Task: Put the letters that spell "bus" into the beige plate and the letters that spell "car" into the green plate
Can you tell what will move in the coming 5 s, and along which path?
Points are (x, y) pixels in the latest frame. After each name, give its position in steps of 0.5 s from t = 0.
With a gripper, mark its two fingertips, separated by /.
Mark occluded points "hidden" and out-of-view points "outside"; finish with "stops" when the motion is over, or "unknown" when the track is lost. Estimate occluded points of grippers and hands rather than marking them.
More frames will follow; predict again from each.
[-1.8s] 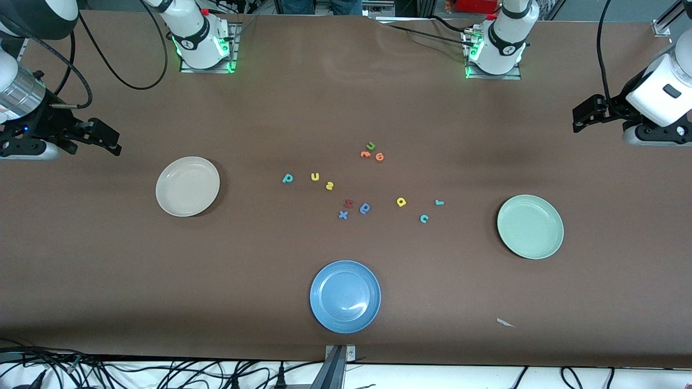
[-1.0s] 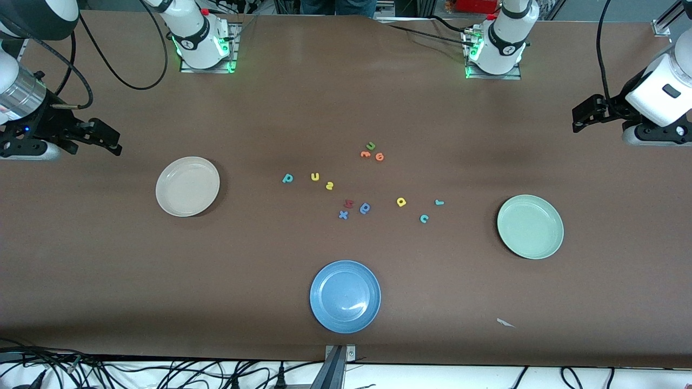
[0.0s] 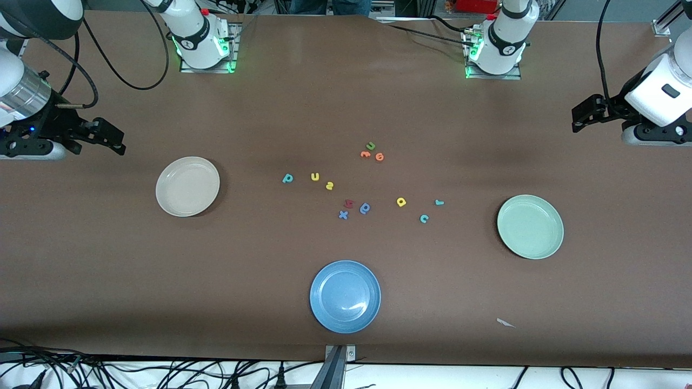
robot's right gripper: (82, 151)/(122, 152) (83, 151)/(123, 151) (83, 151)/(123, 151) (83, 150)/(123, 151) (85, 150)/(124, 151) (93, 152)/(132, 152) (94, 156)/(133, 157) stops

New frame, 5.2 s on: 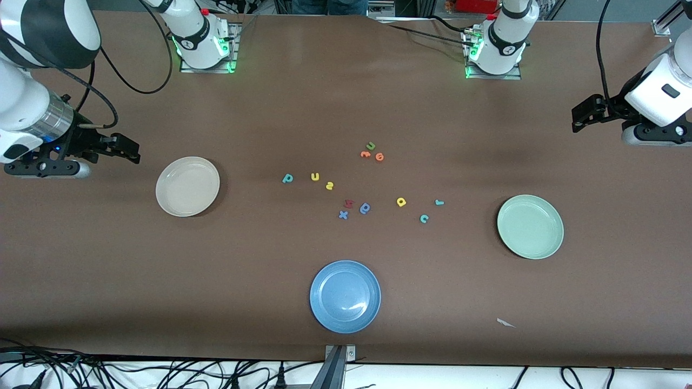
robot's left gripper: (574, 128)/(620, 129) (574, 128)/(620, 129) (571, 130)/(616, 131) (529, 159)/(569, 163) (462, 192)/(497, 196) (420, 205)/(450, 207) (415, 210)/(443, 211) (407, 219)/(433, 219) (412, 221)/(433, 221) (417, 219)/(431, 219) (418, 218)/(426, 218)
robot's right gripper: (99, 160)/(137, 160) (101, 159)/(139, 160) (157, 164)/(191, 171) (223, 161)/(249, 176) (266, 172)/(283, 184) (278, 178)/(289, 187) (283, 177)/(293, 185) (280, 183)/(286, 188) (214, 186)/(222, 189) (192, 181)/(200, 184) (181, 178)/(206, 185)

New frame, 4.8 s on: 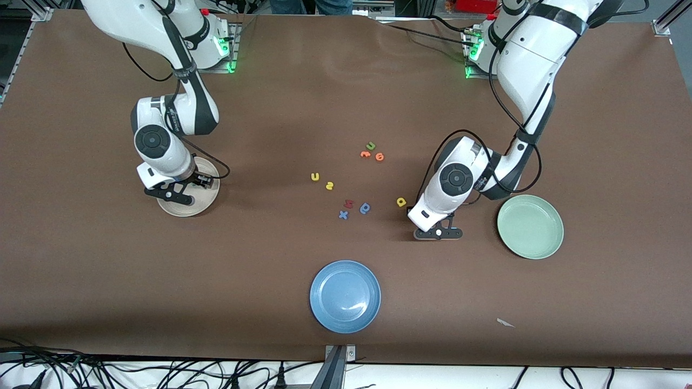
robot's left gripper: (418, 219)/(428, 219) (418, 218)/(426, 218) (459, 222)/(468, 222) (513, 224)/(522, 226) (518, 222)/(531, 224) (493, 219)/(523, 222) (429, 206)/(458, 203) (396, 199)/(423, 194) (385, 203)/(409, 196) (388, 203)/(408, 198) (391, 203)/(405, 199)
robot's right gripper: (186, 181)/(204, 186) (213, 171)/(237, 184) (272, 168)/(287, 189) (309, 168)/(319, 186) (312, 176)/(317, 187) (304, 185)/(309, 191) (230, 188)/(237, 193) (172, 172)/(180, 175) (173, 170)/(184, 174) (181, 173)/(209, 183) (258, 173)/(286, 181)

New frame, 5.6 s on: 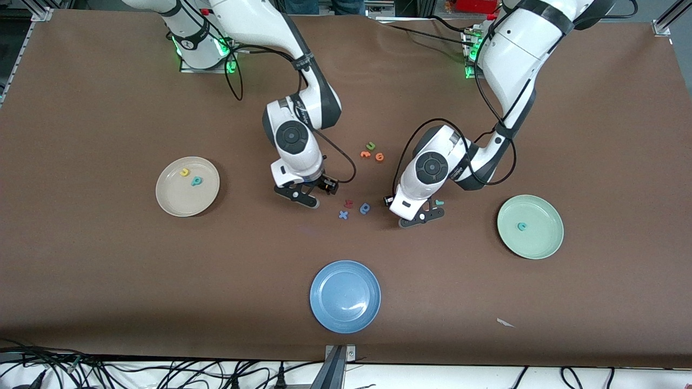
teal letter r: (439, 202) (439, 202) (439, 202) (439, 202) (439, 202) (439, 202) hidden hidden hidden hidden (439, 227)
robot's left gripper: (395, 203)/(403, 201) (433, 213)/(441, 213) (504, 228)/(513, 229) (517, 231)/(527, 233) (503, 227)/(532, 232) (449, 215)/(477, 216) (428, 202)/(452, 202) (427, 199)/(444, 199) (429, 200)/(442, 199) stops
robot's right gripper: (307, 183)/(328, 192) (318, 185)/(334, 192) (323, 185)/(335, 189) (320, 190)/(326, 192) (256, 198)/(263, 199) (198, 195)/(205, 196) (182, 196)/(189, 195) (177, 200)/(201, 199) (178, 201)/(209, 202) (204, 196)/(237, 197) (191, 191)/(225, 190)

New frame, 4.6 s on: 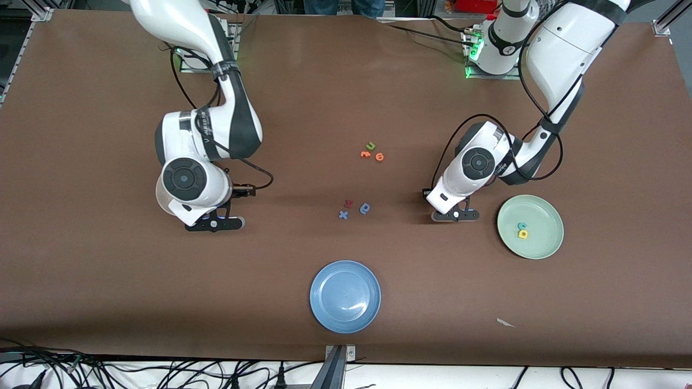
teal letter r: hidden (439, 227) (439, 227) (439, 227) hidden hidden hidden hidden hidden (514, 236) (514, 236)
robot's left gripper: (432, 200)/(441, 200) (435, 202)/(442, 202) (452, 208)/(459, 208) (439, 216)/(447, 215) (432, 225)/(444, 224) (431, 224)/(440, 223) (434, 225)/(437, 225) (463, 231)/(467, 231) (516, 226)/(520, 227) (522, 223)/(548, 231) (531, 220)/(565, 229)
robot's right gripper: (211, 194)/(244, 193) (176, 195)/(211, 193) (107, 178)/(145, 180) (79, 140)/(120, 142) (72, 148)/(113, 151) stops

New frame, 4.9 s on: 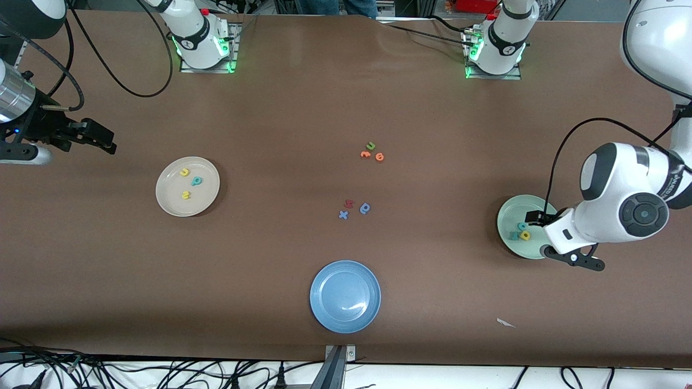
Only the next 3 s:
robot's left gripper: (531, 221)/(565, 230) (535, 214)/(570, 221) (539, 203)/(576, 207) (554, 172)/(595, 176) (567, 148)/(611, 151) (568, 141)/(612, 144) (570, 141)/(614, 144)

